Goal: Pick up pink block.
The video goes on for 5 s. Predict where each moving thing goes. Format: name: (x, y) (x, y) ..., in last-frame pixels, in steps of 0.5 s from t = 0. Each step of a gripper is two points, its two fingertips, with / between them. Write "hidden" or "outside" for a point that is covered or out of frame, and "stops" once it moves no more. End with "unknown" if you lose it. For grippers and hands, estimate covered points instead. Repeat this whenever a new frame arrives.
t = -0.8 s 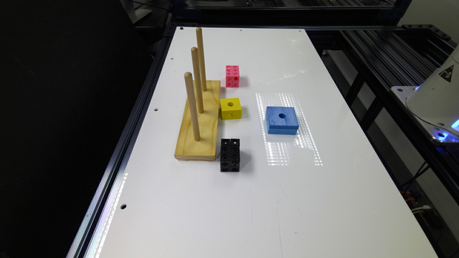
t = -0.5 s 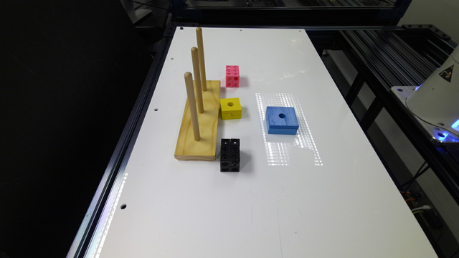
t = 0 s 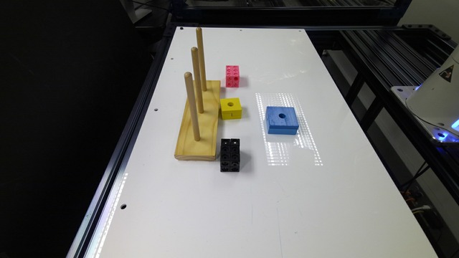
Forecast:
robot gripper: outside outside outside outside (250, 24)/(247, 10) (246, 34)/(243, 19) (242, 41)/(241, 25) (239, 54)/(238, 37) (236, 65)/(235, 48) (236, 74)/(235, 56) (234, 78)/(234, 60)

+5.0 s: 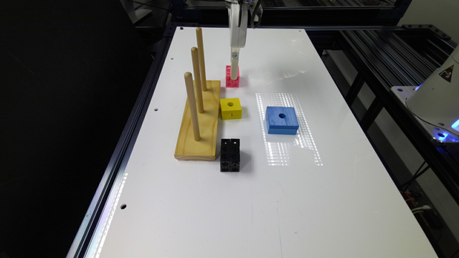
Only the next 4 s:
pink block: (232, 77) (232, 77) (232, 77) (232, 77) (232, 75) (232, 68) (233, 57) (234, 47) (235, 33)
robot gripper: (234, 78)/(234, 60) (233, 83)/(233, 65) (233, 87)/(233, 70) (233, 89)/(233, 74) (232, 87)/(232, 74) (232, 80)/(232, 67) (232, 70)/(233, 57) (233, 59)/(234, 47) (235, 46)/(235, 34)

